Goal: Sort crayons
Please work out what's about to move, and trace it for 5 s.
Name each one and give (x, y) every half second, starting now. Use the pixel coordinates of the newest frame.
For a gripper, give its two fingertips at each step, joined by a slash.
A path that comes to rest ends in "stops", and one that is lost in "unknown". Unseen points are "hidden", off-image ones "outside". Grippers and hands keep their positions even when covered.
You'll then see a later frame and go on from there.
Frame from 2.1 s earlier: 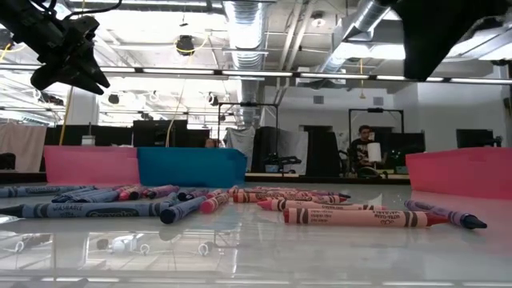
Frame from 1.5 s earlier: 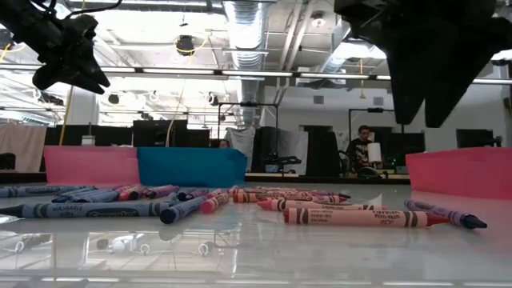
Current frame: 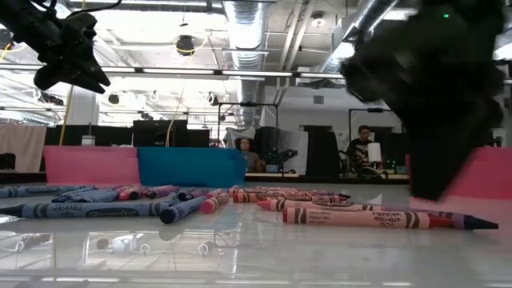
purple crayon: (432, 218) (432, 218) (432, 218) (427, 215) (410, 200) (350, 139) (277, 104) (220, 103) (208, 138) hidden hidden
robot's right gripper: (418, 193)/(427, 195) (379, 166)/(392, 180) (384, 174)/(389, 186) (419, 225)/(418, 224) (429, 230)/(427, 228) (377, 154)/(377, 154) (248, 96)/(248, 96) (218, 100)/(218, 100) (207, 134)/(207, 134) (211, 170)/(211, 170) (214, 174)/(214, 174)

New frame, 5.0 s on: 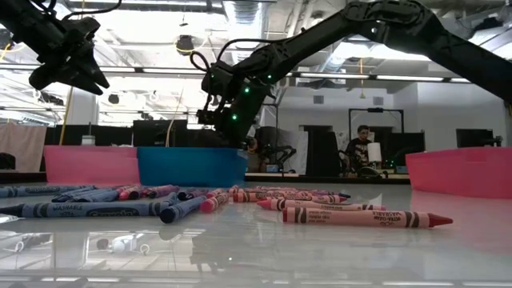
blue crayon: (44, 190) (44, 190) (44, 190) (44, 190) (44, 190) (44, 190) (44, 190) (55, 176) (74, 154) (93, 132) (118, 86)
robot's left gripper: (101, 93)/(107, 88) (101, 93)/(107, 88) (102, 93)/(108, 87) (115, 65)/(115, 54) (103, 72)/(101, 61) (62, 118)/(57, 110) (39, 161)/(32, 160) (28, 194)/(18, 199) (14, 201)/(11, 202) (64, 162)/(63, 162) (120, 84)/(120, 83)
robot's right gripper: (214, 174)/(214, 174) (213, 174)/(214, 173) (204, 151)/(208, 151) (223, 41)/(225, 44) (274, 9)/(273, 16) (289, 37)/(289, 41) (289, 33)/(288, 37) (295, 23)/(293, 28) (291, 21)/(289, 26) outside outside

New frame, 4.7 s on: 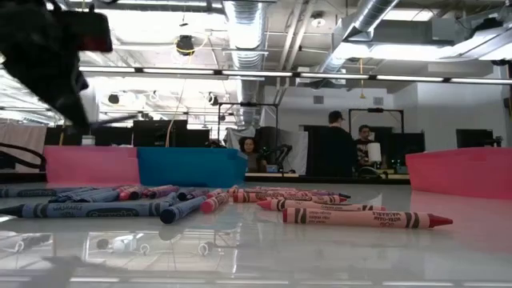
blue crayon: (101, 123) (130, 61) (158, 18) (174, 19) (175, 19) (178, 18) (180, 18) (188, 22) (186, 40) (157, 73) (134, 99)
robot's left gripper: (85, 132)/(85, 132) (125, 68)/(125, 68) (156, 29)/(156, 29) (173, 30)/(173, 30) (174, 29)/(173, 28) (181, 29)/(180, 29) (180, 29)/(180, 29) (176, 40)/(175, 37) (149, 51)/(149, 47) (140, 30)/(140, 22) (136, 25)/(136, 16)
robot's right gripper: outside outside (267, 5)/(268, 9) (192, 5)/(196, 10) outside/(190, 10) outside/(187, 1) (187, 5)/(187, 5) (193, 9)/(193, 9) (210, 31)/(210, 31) (170, 62)/(170, 62) (134, 101)/(135, 101)

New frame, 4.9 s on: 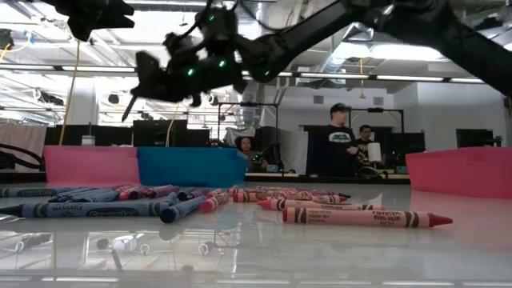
robot's left gripper: (136, 24)/(136, 15) (136, 25)/(136, 17) (136, 26)/(136, 17) (135, 28)/(135, 19) (132, 36)/(132, 28) (118, 62)/(115, 56) (119, 85)/(118, 81) (139, 62)/(142, 53) (126, 95)/(134, 86) (127, 63)/(122, 37) (71, 69)/(43, 27)
robot's right gripper: (137, 93)/(138, 93) (139, 130)/(140, 130) (145, 136)/(148, 137) (147, 131)/(151, 132) (208, 11)/(210, 12) outside (337, 53)/(337, 53) (288, 51)/(288, 52) (319, 52)/(319, 56) outside (362, 8)/(358, 24)

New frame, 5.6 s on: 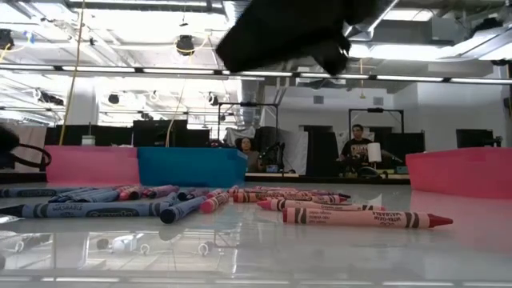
red crayon: (367, 218) (367, 218) (367, 218) (367, 218) (367, 218) (367, 218) (367, 218) (369, 219) (376, 223) (375, 183) (362, 78)
robot's left gripper: outside outside (52, 80)/(16, 53) outside outside (8, 31)/outside (33, 44)/outside (31, 51)/outside (33, 53)/outside (33, 54)/outside (36, 54)/outside
robot's right gripper: (225, 54)/(229, 62) outside (271, 0)/(274, 7) (354, 87)/(351, 93) (320, 122)/(316, 123) (302, 144)/(299, 137) (310, 192)/(304, 175) (310, 236)/(305, 211) (315, 245)/(314, 235) (301, 212)/(301, 212) (326, 80)/(327, 80)

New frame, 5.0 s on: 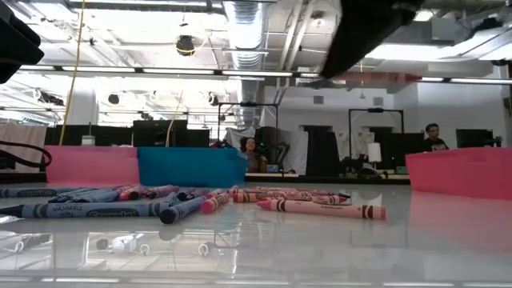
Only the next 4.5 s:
red crayon: (362, 78) (432, 98) (450, 113) (468, 128) hidden hidden hidden hidden hidden hidden
robot's left gripper: (36, 54)/outside (32, 56)/outside (33, 60)/outside (46, 58)/(10, 32) (45, 62)/(10, 37) stops
robot's right gripper: (326, 80)/(327, 80) (398, 104)/(399, 103) (429, 110)/(429, 110) (453, 124)/(453, 124) (450, 141)/(451, 140) (445, 152)/(451, 148) (413, 135)/(422, 129) (321, 105)/(326, 106) (301, 127)/(305, 129) (302, 186)/(307, 184)

